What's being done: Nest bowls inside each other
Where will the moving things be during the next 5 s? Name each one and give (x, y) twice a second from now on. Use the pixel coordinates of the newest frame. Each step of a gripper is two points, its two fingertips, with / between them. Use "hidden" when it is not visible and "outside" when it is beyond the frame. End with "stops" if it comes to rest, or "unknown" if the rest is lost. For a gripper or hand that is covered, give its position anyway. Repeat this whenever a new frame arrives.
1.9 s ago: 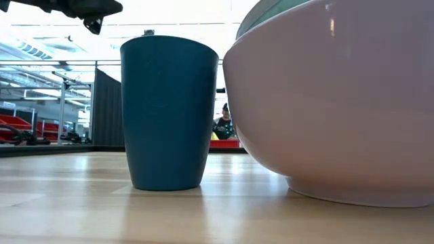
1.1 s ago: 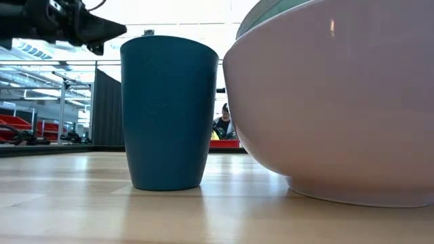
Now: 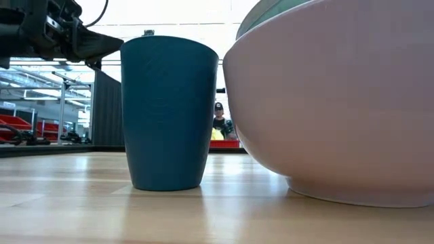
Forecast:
robot's left gripper: (124, 42)/(124, 42) (118, 47)/(118, 47) (112, 50)/(112, 50) (111, 52)/(111, 52) (110, 57)/(110, 57) (110, 57)/(110, 57) stops
robot's right gripper: (352, 51)/(352, 51) (350, 61)/(350, 61) (353, 62)/(353, 62) (355, 62)/(355, 62) (354, 71)/(354, 71) stops

